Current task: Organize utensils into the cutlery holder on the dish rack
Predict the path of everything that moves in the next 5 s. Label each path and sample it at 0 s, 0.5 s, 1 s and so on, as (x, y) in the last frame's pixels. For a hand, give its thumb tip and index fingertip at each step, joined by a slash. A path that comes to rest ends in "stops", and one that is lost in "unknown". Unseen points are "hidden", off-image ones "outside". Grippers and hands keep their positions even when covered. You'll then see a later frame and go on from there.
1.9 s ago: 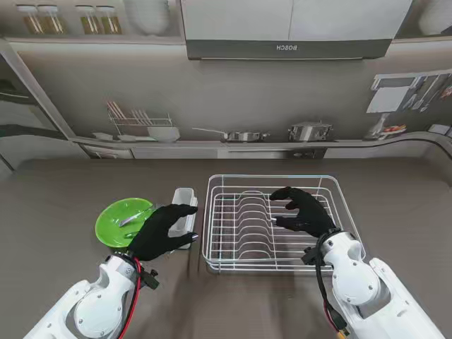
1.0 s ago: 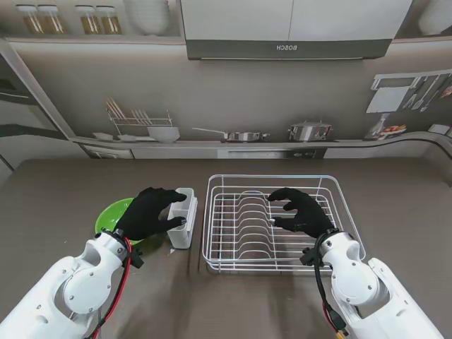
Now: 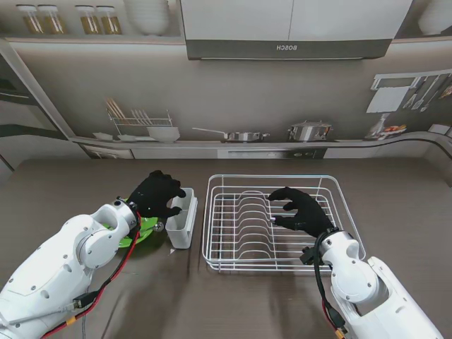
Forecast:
white plastic cutlery holder: (182, 218) (182, 218) (182, 218) (182, 217) (184, 216) (184, 217) (184, 214) (189, 211) (192, 208) (194, 210) (194, 212)
left robot hand: (181, 210)/(185, 195) (181, 213)/(184, 200) (183, 214)/(184, 204) (184, 214)/(186, 205) (186, 214)/(187, 206) (187, 214)/(187, 206) (186, 211)/(186, 203) (190, 207)/(190, 200) (194, 205)/(194, 197) (196, 206)/(196, 198) (196, 208)/(196, 201)

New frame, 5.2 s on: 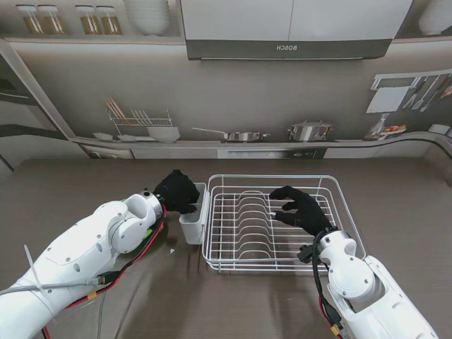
left robot hand: (196, 209)/(196, 202) (194, 211)/(194, 204) (194, 213)/(192, 204) (194, 214)/(191, 202) (193, 213)/(190, 198) (184, 204)/(182, 186) (163, 203)/(160, 186) (155, 206)/(151, 188) (156, 206)/(153, 191) (157, 207)/(155, 192) (157, 208)/(157, 194)

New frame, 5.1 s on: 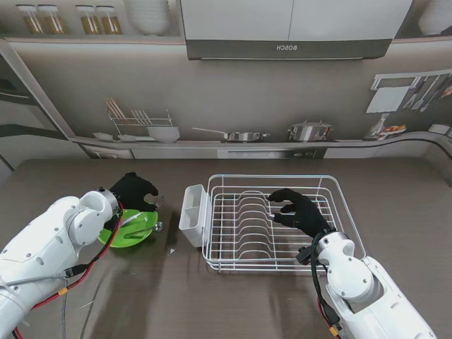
metal fork: (141, 213) (141, 213) (141, 213) (142, 212) (142, 210) (141, 211) (141, 211) (142, 210) (144, 207) (147, 198) (164, 184)
left robot hand: (157, 208)/(157, 194) (158, 209)/(159, 196) (159, 209)/(160, 197) (159, 207)/(159, 198) (157, 204)/(157, 197) (157, 204)/(156, 198) (156, 203)/(155, 198) (154, 200)/(153, 196) (153, 195)/(152, 190) (155, 186)/(154, 181) (171, 171)/(169, 167)

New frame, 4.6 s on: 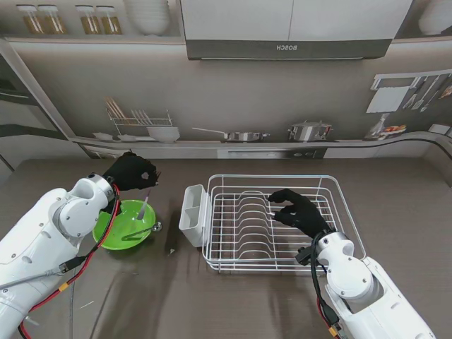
metal fork: (148, 195) (169, 181) (186, 171) (192, 179) (195, 186) (194, 192) (192, 193) stops
left robot hand: (157, 183)/(156, 179) (176, 167)/(174, 163) (191, 157)/(189, 153) (196, 167)/(195, 162) (198, 177)/(197, 170) (197, 182)/(198, 174) (196, 183)/(199, 170) (194, 183)/(197, 167) (190, 179)/(192, 160) (176, 184)/(177, 165) (160, 201)/(159, 186)

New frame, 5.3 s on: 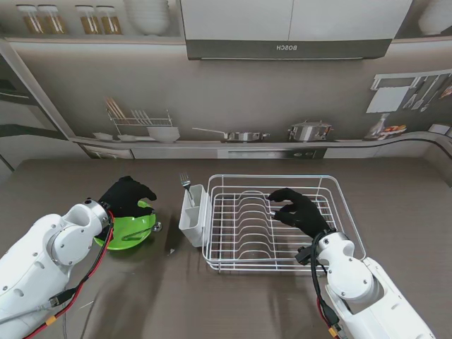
left robot hand: (155, 211)/(155, 198) (156, 216)/(160, 205) (158, 220)/(164, 208) (158, 222)/(164, 213) (160, 225)/(164, 217) (160, 226)/(164, 220) (161, 226)/(164, 221) (161, 226)/(164, 221) (159, 223)/(161, 218) stops

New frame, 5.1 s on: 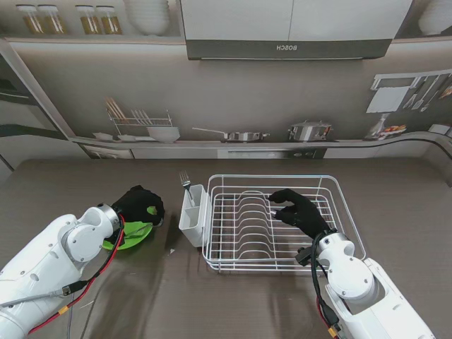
small metal spoon: (143, 228) (144, 228) (146, 227) (146, 226) (147, 222) (150, 215) (158, 205) (178, 194) (193, 192) (196, 202) (196, 213)
left robot hand: (160, 221)/(163, 216) (161, 221)/(163, 215) (162, 220)/(165, 215) (163, 218)/(165, 212) (161, 213)/(163, 206) (161, 205)/(162, 198) (166, 195)/(167, 188) (185, 181)/(186, 175) (199, 178)/(201, 173) (203, 189)/(205, 184) (203, 200)/(207, 196)

